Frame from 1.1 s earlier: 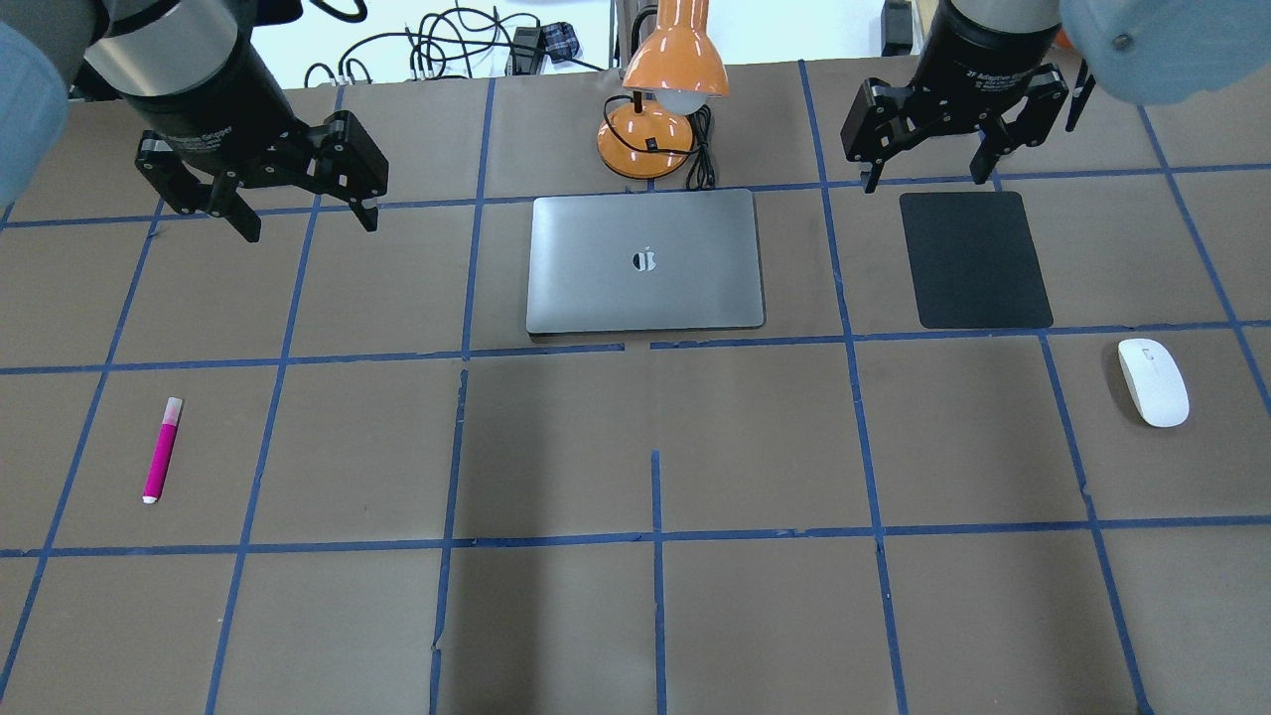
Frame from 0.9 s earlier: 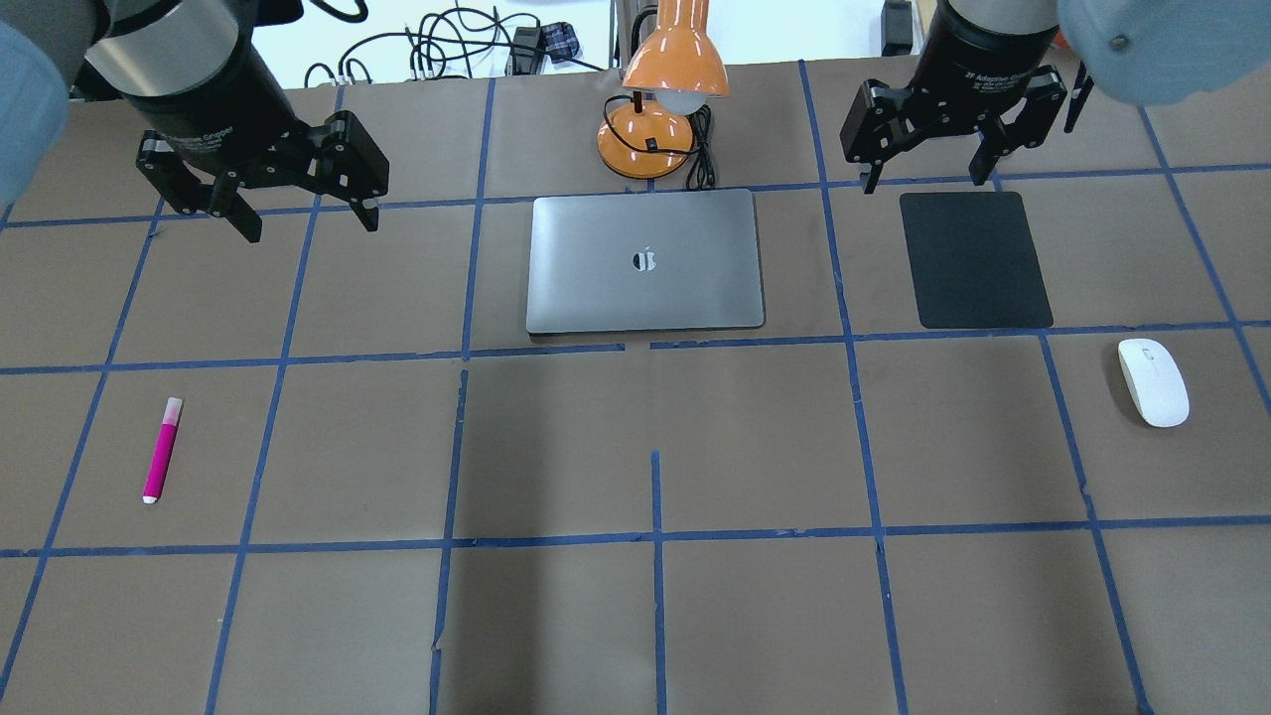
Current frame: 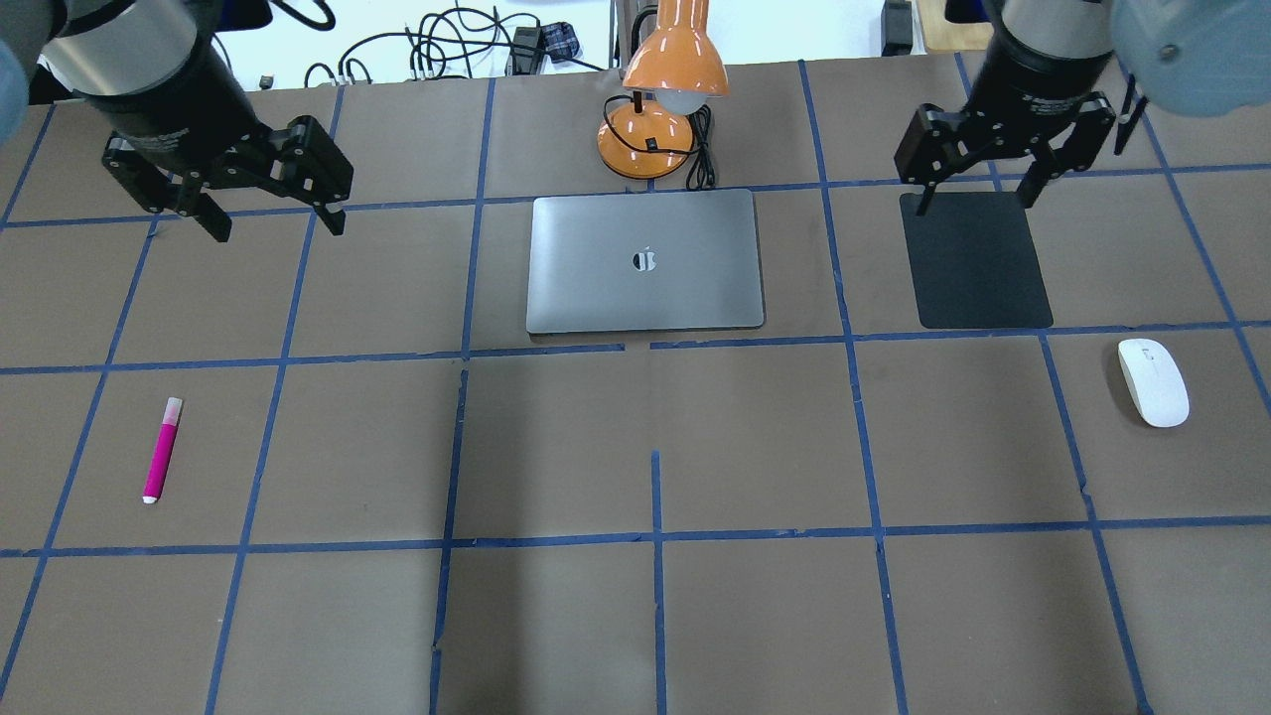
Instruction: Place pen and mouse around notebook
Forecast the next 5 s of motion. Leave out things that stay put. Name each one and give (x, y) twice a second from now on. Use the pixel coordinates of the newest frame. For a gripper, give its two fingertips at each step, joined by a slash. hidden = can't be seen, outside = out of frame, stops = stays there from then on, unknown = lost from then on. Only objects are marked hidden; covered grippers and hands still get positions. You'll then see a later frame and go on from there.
pink pen: (161, 449) (161, 449) (161, 449) (161, 449) (174, 441) (192, 431) (210, 421) (300, 391) (464, 366) (616, 402) (653, 421)
white computer mouse: (1152, 381) (1152, 381) (1152, 381) (1152, 381) (1147, 361) (1141, 334) (1135, 306) (1035, 237) (987, 237) (977, 242) (977, 240)
robot's left gripper: (232, 237)/(336, 229) (139, 305)/(222, 303) (141, 391)/(209, 393) (155, 417)/(218, 418) (176, 420)/(206, 420) (181, 417)/(193, 417) (201, 394)/(213, 392) (287, 365)/(299, 360) (438, 350)/(447, 341) (580, 395)/(585, 383) (617, 421)/(621, 409)
robot's right gripper: (921, 210)/(1019, 204) (1061, 262)/(1144, 250) (1163, 332)/(1242, 323) (1144, 372)/(1219, 366) (1127, 383)/(1197, 378) (1128, 391)/(1184, 386) (1127, 337)/(1175, 333) (1007, 240)/(1053, 238) (959, 239)/(1002, 240) (949, 230)/(1015, 231) (929, 217)/(1006, 215)

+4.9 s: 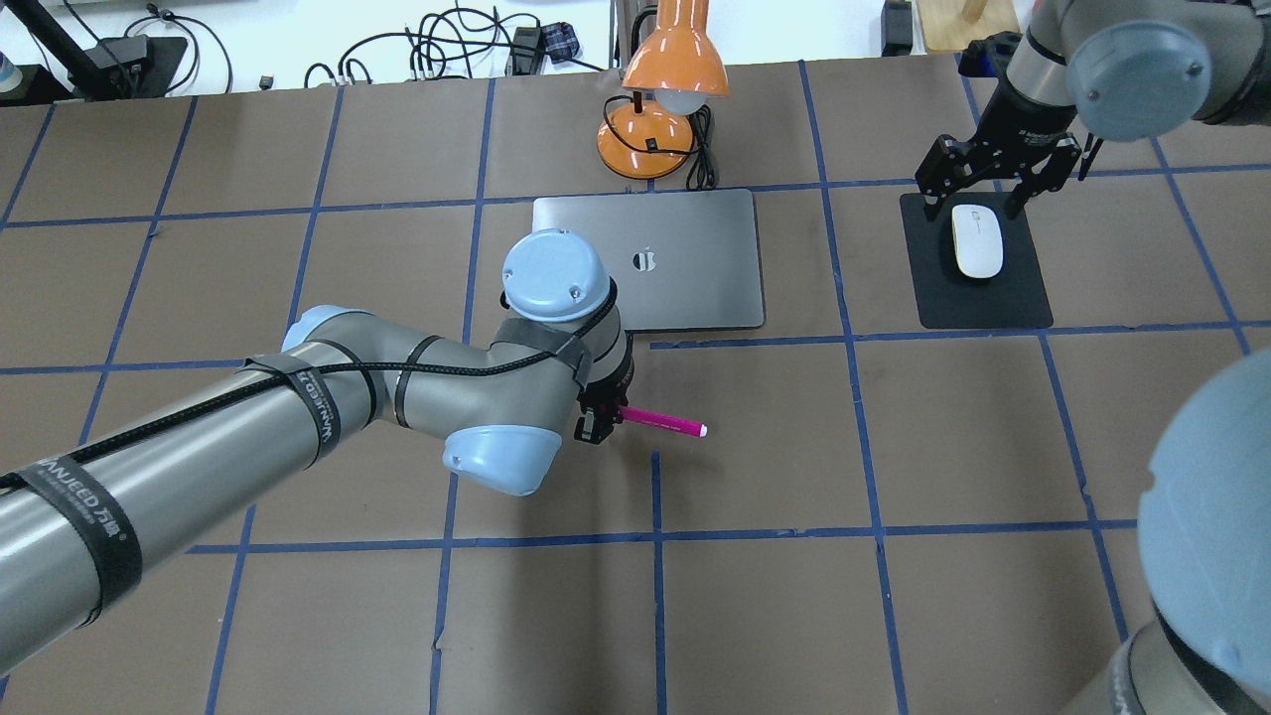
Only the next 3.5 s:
robot's left gripper: (616, 416)/(619, 405) (617, 433)/(624, 412) (574, 414)/(606, 352) (445, 355)/(517, 311) (324, 289)/(421, 268) (314, 260)/(413, 245) stops
robot's right gripper: (931, 217)/(1005, 216) (943, 214)/(1032, 214) (918, 195)/(1014, 195) (859, 203)/(955, 203) (861, 189)/(957, 190) (867, 185)/(964, 186) (873, 160)/(975, 160) (877, 171)/(980, 171)

